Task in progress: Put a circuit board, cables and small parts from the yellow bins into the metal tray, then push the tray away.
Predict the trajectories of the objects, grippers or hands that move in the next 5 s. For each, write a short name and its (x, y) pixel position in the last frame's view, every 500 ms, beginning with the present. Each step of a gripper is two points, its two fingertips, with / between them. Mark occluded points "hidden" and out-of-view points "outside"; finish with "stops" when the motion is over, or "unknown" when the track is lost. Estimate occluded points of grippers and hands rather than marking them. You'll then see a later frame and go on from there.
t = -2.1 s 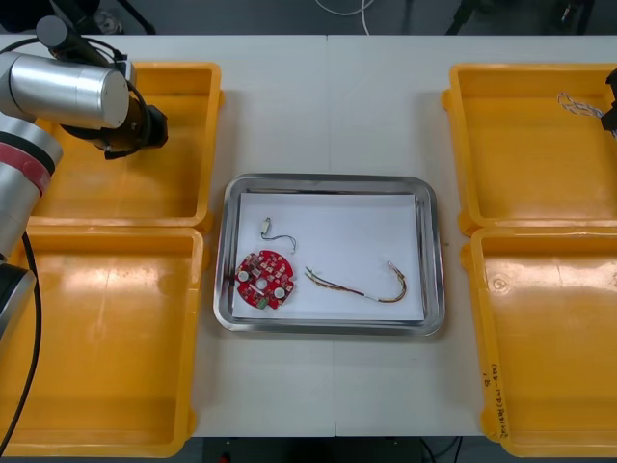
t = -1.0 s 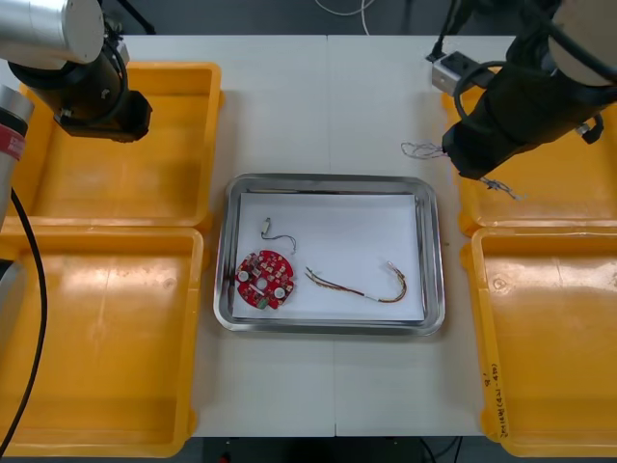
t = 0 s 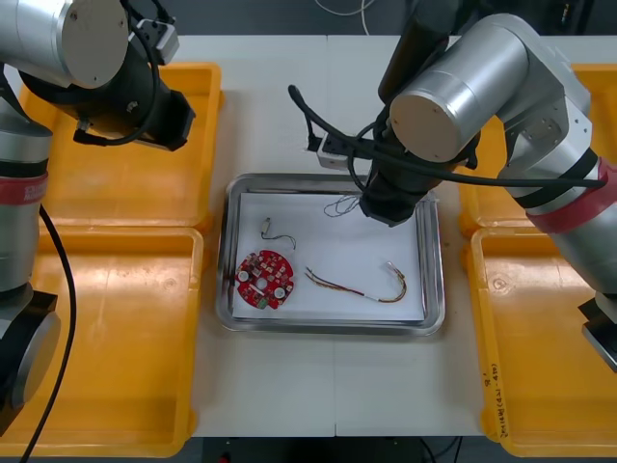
twisted black and white cable: (376, 204) (362, 211) (361, 214) (360, 225) stops
robot's left gripper: (168, 135)/(161, 134) (196, 149)/(190, 147) (204, 154)/(198, 152) (209, 154)/(203, 152) (212, 155)/(205, 153) (212, 155)/(205, 153) (221, 163)/(214, 161) (250, 197)/(243, 196) (277, 207)/(270, 206) (288, 218)/(282, 217) (292, 219)/(281, 218)
robot's right gripper: (376, 200)/(376, 200) (361, 207)/(361, 206) (360, 209)/(360, 208) (360, 227)/(369, 200) (375, 234)/(384, 206) (399, 184)/(419, 160) (469, 153)/(500, 135) (582, 166)/outside outside outside outside

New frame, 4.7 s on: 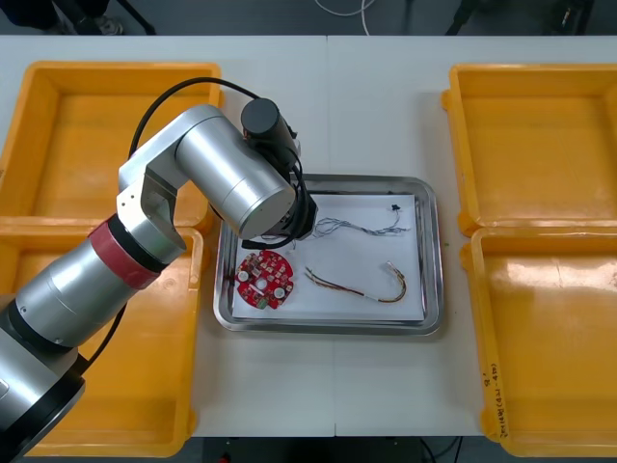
robot's left gripper: (288, 220)/(282, 219) (301, 220)/(273, 216) (296, 223)/(267, 219) (267, 206)/(235, 206) (214, 176)/(180, 177) (139, 155)/(104, 155) (85, 181)/(50, 181) (56, 215)/(18, 215) (43, 241)/(3, 241) stops
robot's right gripper: outside outside outside outside outside outside (607, 233)/outside (508, 243)/(539, 228) (429, 252)/(452, 226) (368, 282)/(382, 247) (359, 304)/(361, 267)

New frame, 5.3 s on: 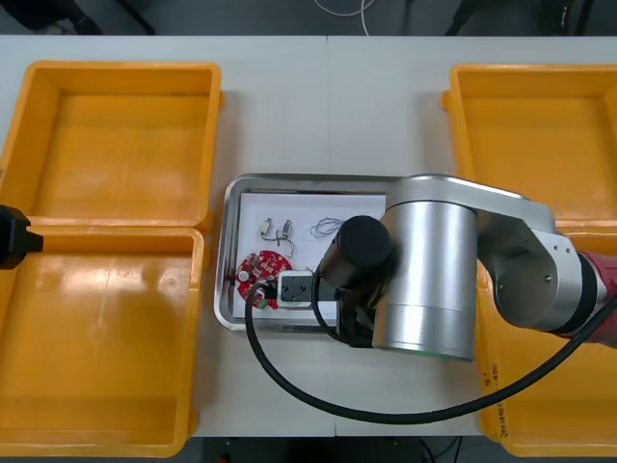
twisted black and white cable: (360, 225) (360, 225) (360, 225) (360, 225) (359, 223) (358, 219) (357, 206) (356, 182) (357, 157) (352, 134) (350, 112)
small motor with wires: (283, 231) (283, 231) (283, 231) (283, 231) (283, 230) (283, 226) (283, 211) (283, 185) (287, 155) (283, 133) (283, 114)
metal tray with white liner: (329, 255) (329, 255) (329, 255) (329, 255) (328, 253) (328, 248) (326, 233) (325, 205) (326, 176) (324, 153) (324, 130)
round red circuit board: (264, 280) (264, 280) (264, 280) (264, 280) (264, 278) (264, 274) (263, 258) (263, 229) (266, 197) (263, 175) (265, 155)
multicoloured cable: (359, 287) (359, 287) (359, 287) (359, 287) (358, 285) (358, 280) (356, 265) (354, 239) (354, 210) (349, 186) (349, 163)
small motor with wires: (275, 234) (275, 234) (275, 234) (275, 234) (274, 233) (274, 229) (273, 216) (274, 189) (278, 160) (274, 139) (274, 120)
robot's right gripper: (351, 318)/(351, 282) (334, 327)/(335, 292) (337, 346)/(337, 313) (330, 346)/(331, 313) (330, 333)/(330, 324) (329, 326)/(330, 318) (328, 307)/(328, 299) (328, 277)/(328, 268) (324, 243)/(325, 236) (320, 219)/(321, 212) (323, 191)/(323, 184)

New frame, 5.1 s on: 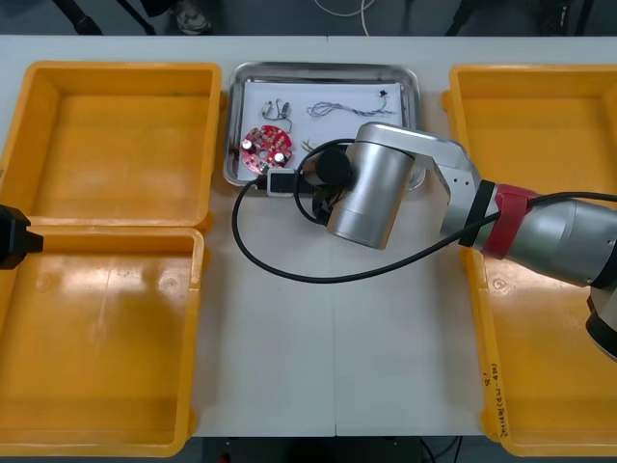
twisted black and white cable: (350, 108) (365, 97) (367, 95) (369, 92) (369, 92) (369, 92) hidden hidden (369, 92) stops
small motor with wires: (283, 110) (300, 95) (302, 92) stops
metal tray with white liner: (324, 125) (338, 113) (339, 110) stops
round red circuit board: (266, 150) (281, 135) (283, 131) (284, 127) stops
multicoloured cable: (349, 158) (363, 146) (364, 143) (365, 140) (365, 140) hidden hidden hidden (365, 140) stops
small motor with wires: (275, 116) (290, 102) (292, 99) stops
robot's right gripper: (325, 188)/(325, 182) (339, 175)/(339, 168) (340, 168)/(341, 161) (338, 171)/(339, 163) (339, 180)/(342, 153) (347, 192)/(351, 164) (349, 201)/(358, 171) (372, 230)/(391, 200) (429, 208)/(461, 192) (504, 188)/(542, 184) (573, 220)/(614, 222)

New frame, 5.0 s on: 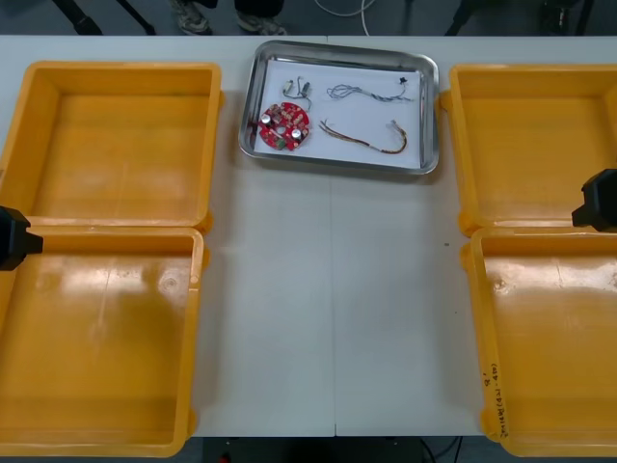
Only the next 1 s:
robot's right gripper: (573, 220)/(614, 222) (615, 240)/outside (614, 255)/outside

